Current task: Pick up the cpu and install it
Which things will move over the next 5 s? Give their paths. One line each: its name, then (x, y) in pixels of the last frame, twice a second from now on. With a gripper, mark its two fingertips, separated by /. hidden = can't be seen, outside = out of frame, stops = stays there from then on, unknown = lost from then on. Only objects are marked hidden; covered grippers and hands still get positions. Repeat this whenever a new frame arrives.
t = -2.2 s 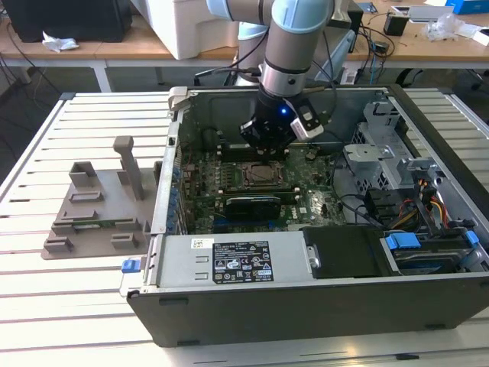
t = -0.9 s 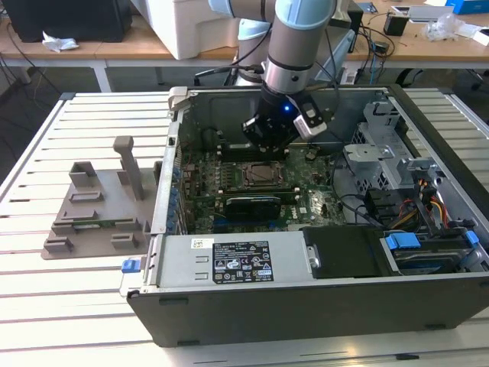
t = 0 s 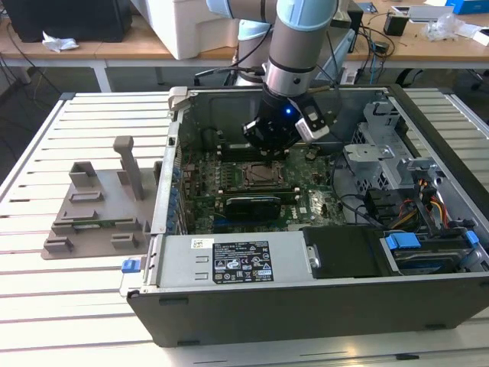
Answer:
gripper: (267, 161)/(266, 161) (268, 167)/(267, 167) (268, 170)/(268, 170) (269, 163)/(269, 163) (271, 150)/(270, 150) (271, 146)/(271, 146) (272, 143)/(271, 143) (272, 143)/(271, 143) (272, 143)/(271, 143) (272, 143)/(272, 143) (278, 143)/(278, 143)

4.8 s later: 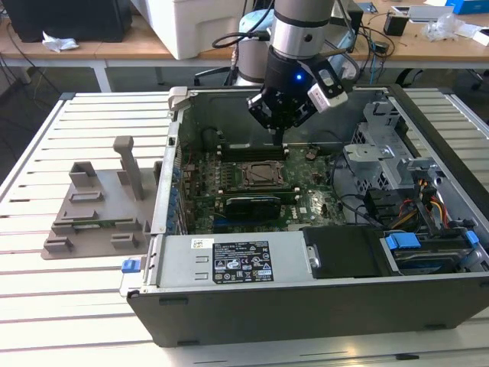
gripper: (275, 143)/(275, 143) (281, 143)/(281, 143) (281, 143)/(281, 143) (279, 149)/(279, 149) (278, 152)/(278, 152) (277, 156)/(277, 156) (277, 158)/(277, 158) (277, 161)/(277, 161) (276, 165)/(276, 165) (273, 171)/(272, 171) (264, 177)/(263, 177)

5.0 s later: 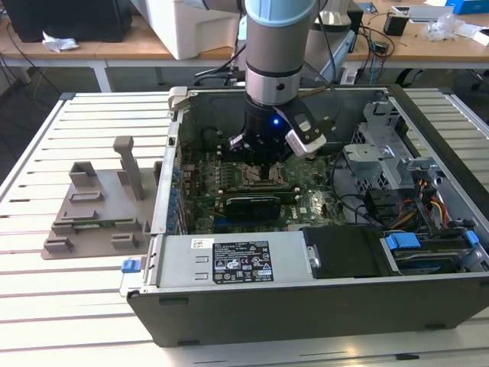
gripper: (264, 177)/(263, 177) (260, 182)/(260, 182) (260, 186)/(259, 186) (257, 184)/(257, 184) (248, 187)/(248, 187) (240, 187)/(239, 187) (238, 186)/(238, 186) (238, 185)/(237, 185) (239, 185)/(238, 185) (240, 177)/(239, 177) (250, 174)/(250, 174)

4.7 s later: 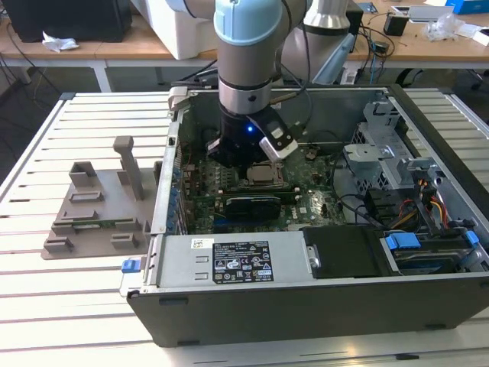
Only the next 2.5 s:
gripper: (243, 176)/(243, 176) (254, 172)/(254, 172) (263, 169)/(263, 169) (265, 168)/(265, 168) (266, 159)/(266, 159) (267, 147)/(267, 147)

